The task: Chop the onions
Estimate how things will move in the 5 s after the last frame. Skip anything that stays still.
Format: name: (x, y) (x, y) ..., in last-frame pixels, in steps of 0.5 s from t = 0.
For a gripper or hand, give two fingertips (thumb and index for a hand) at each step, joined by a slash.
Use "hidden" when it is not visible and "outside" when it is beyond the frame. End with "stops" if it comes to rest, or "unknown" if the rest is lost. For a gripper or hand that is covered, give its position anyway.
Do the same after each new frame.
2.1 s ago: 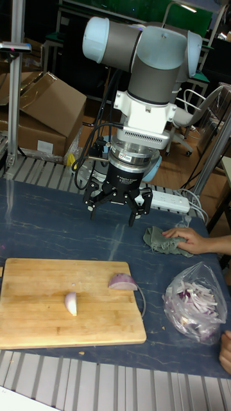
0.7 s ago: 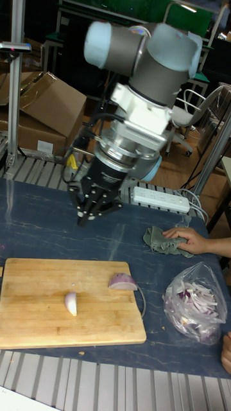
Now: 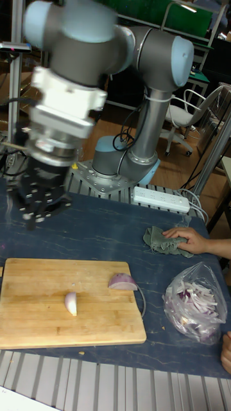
gripper: (29, 229)/(33, 230) (10, 235)/(14, 236) (6, 238)/(10, 238) (2, 243)/(4, 243) outside outside outside outside outside outside outside

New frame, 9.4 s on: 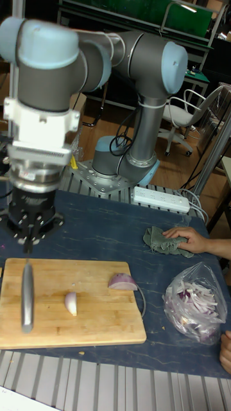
steel kitchen knife: (28, 288) (19, 291) (10, 294) (1, 296) (2, 299) (2, 302) (3, 305) (54, 313) (62, 315) (70, 317) (77, 318)
gripper: (25, 253)/(30, 254) (17, 260)/(22, 260) (9, 266)/(14, 267) (1, 273)/(6, 273) (3, 274)/(8, 274) (4, 274)/(10, 275) (6, 275)/(11, 276) (53, 276)/(58, 276) (59, 278)/(64, 278) (65, 280)/(69, 280) (70, 282)/(75, 282)
hand on the right: (226, 332)/(223, 336) (226, 332)/(223, 336) (226, 332)/(223, 336) (226, 332)/(223, 336) (227, 333)/(223, 337) (228, 335)/(224, 337) (230, 336)/(225, 338) (229, 335)/(224, 336) (229, 333)/(224, 336) (230, 332)/(223, 336) (230, 331)/(223, 336)

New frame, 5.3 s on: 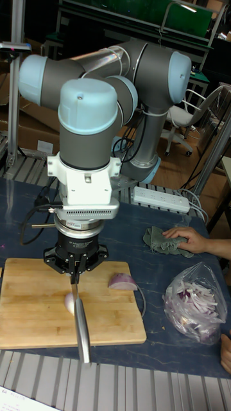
steel kitchen knife: (80, 319) (79, 320) (77, 320) (75, 319) (73, 317) (76, 320) (81, 323) (79, 322) (77, 321) (75, 320) (79, 318)
large purple onion piece: (123, 282) (123, 282) (123, 282) (123, 282) (123, 282) (123, 282) (123, 282) (122, 281) (120, 279) (119, 277) (119, 277)
gripper: (73, 284)/(77, 284) (71, 286)/(76, 286) (70, 286)/(75, 286) (69, 285)/(74, 285) (68, 284)/(73, 285) (72, 286)/(77, 286) (77, 287)/(82, 287) (75, 287)/(80, 287) (73, 286)/(78, 286) stops
hand on the left: (178, 246)/(165, 237) (178, 246)/(165, 237) (178, 246)/(165, 237) (178, 246)/(165, 237) (178, 246)/(165, 237) (168, 246)/(154, 241) (156, 247)/(140, 246) (146, 252)/(130, 249) (134, 257)/(119, 254) (122, 263)/(107, 258) (122, 263)/(108, 258)
hand on the right: (230, 331)/(223, 336) (230, 331)/(222, 336) (229, 331)/(222, 336) (229, 331)/(222, 336) (229, 331)/(222, 336) (201, 325)/(188, 333) (166, 318)/(145, 329) (163, 317)/(144, 328) (159, 316)/(141, 326) (155, 315)/(139, 324) (154, 314)/(139, 324)

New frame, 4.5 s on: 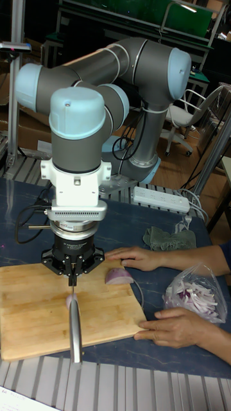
steel kitchen knife: (75, 320) (79, 318) (84, 317) (86, 317) (87, 317) (87, 318) (87, 319) (87, 318) (86, 318) (87, 320) (87, 321)
gripper: (70, 286)/(75, 286) (72, 286)/(77, 286) (74, 285)/(78, 285) (75, 286)/(79, 285) (75, 287)/(80, 286) (76, 288)/(80, 287) (76, 288)/(80, 287) (75, 288)/(79, 287) (75, 288)/(79, 287) (75, 290)/(79, 289) (75, 292)/(79, 291)
hand on the right: (155, 315)/(139, 324) (154, 314)/(139, 324) (154, 312)/(138, 323) (153, 312)/(138, 323) (153, 312)/(138, 323) (153, 311)/(138, 323) (153, 311)/(138, 323) (152, 311)/(137, 323) stops

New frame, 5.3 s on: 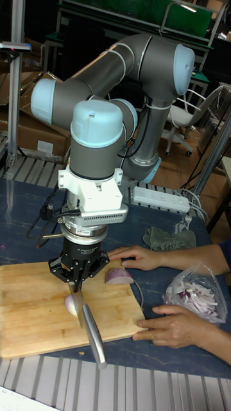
steel kitchen knife: (87, 322) (86, 323) (84, 324) (83, 325) (81, 322) (79, 319) (78, 317) (77, 317) stops
small onion wedge: (71, 306) (70, 306) (68, 307) (66, 308) (66, 308) (66, 308) (66, 308) (66, 308) (66, 308) (68, 308) (70, 307)
gripper: (75, 293)/(79, 292) (74, 293)/(78, 293) (72, 294)/(77, 294) (71, 295)/(75, 294) (69, 292)/(73, 291) (67, 289)/(71, 288) (65, 287)/(69, 286) (64, 287)/(68, 287) stops
hand on the right: (152, 309)/(137, 324) (152, 309)/(137, 324) (152, 309)/(137, 324) (152, 309)/(136, 324) (136, 304)/(122, 314) (120, 299)/(107, 305) (109, 297)/(97, 300) (105, 300)/(94, 302) (102, 303)/(91, 304) (98, 303)/(88, 305) (94, 303)/(84, 305)

